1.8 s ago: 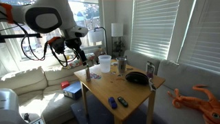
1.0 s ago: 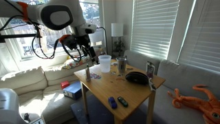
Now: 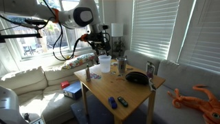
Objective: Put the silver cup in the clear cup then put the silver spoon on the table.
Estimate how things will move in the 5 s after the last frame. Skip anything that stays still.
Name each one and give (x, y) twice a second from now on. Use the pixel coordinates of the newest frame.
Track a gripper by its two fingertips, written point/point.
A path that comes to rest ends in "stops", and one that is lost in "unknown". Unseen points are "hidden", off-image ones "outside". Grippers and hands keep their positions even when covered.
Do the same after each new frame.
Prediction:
silver cup: (121, 65) (121, 65) (121, 65) (121, 65) (121, 65) (121, 65) (121, 64) (121, 63) (121, 55) (112, 45) (108, 50)
silver spoon: (123, 63) (123, 63) (123, 63) (123, 63) (123, 63) (123, 63) (123, 63) (123, 62) (123, 54) (114, 43) (110, 47)
gripper: (108, 55)/(99, 55) (109, 55)/(100, 55) (115, 55)/(106, 55) (119, 55)/(109, 54) (122, 57)/(113, 55) (120, 59)/(115, 57) (119, 60)/(117, 60) (119, 58)/(119, 58) (119, 51)/(119, 51) (108, 39)/(108, 39) (102, 43)/(102, 44)

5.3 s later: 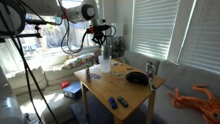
silver cup: (107, 53) (107, 57) (106, 63) stops
silver spoon: (108, 51) (109, 55) (107, 62) (107, 62) (107, 62) (107, 62) (107, 62) (107, 62) (107, 61) (107, 61) (108, 58)
gripper: (102, 47)/(102, 47) (103, 51)/(102, 51) (102, 54)/(101, 55) (103, 53)/(100, 54) (110, 53)/(102, 54) (113, 54)/(103, 55) (111, 55)/(106, 55) (112, 54)/(107, 55) (111, 55)/(110, 55) (111, 55)/(111, 55) (112, 51)/(112, 51)

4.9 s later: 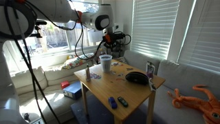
silver spoon: (108, 58) (109, 53) (113, 49) (110, 51) (108, 61) (106, 68) (104, 74) (103, 75) stops
gripper: (112, 52)/(112, 52) (114, 44)/(113, 44) (119, 40)/(118, 40) (118, 43)/(118, 43) (116, 54)/(116, 54) (114, 63)/(114, 63) (113, 69)/(113, 69) (112, 72)/(112, 72) (112, 74)/(112, 74) (112, 74)/(111, 74) (116, 68)/(111, 65)

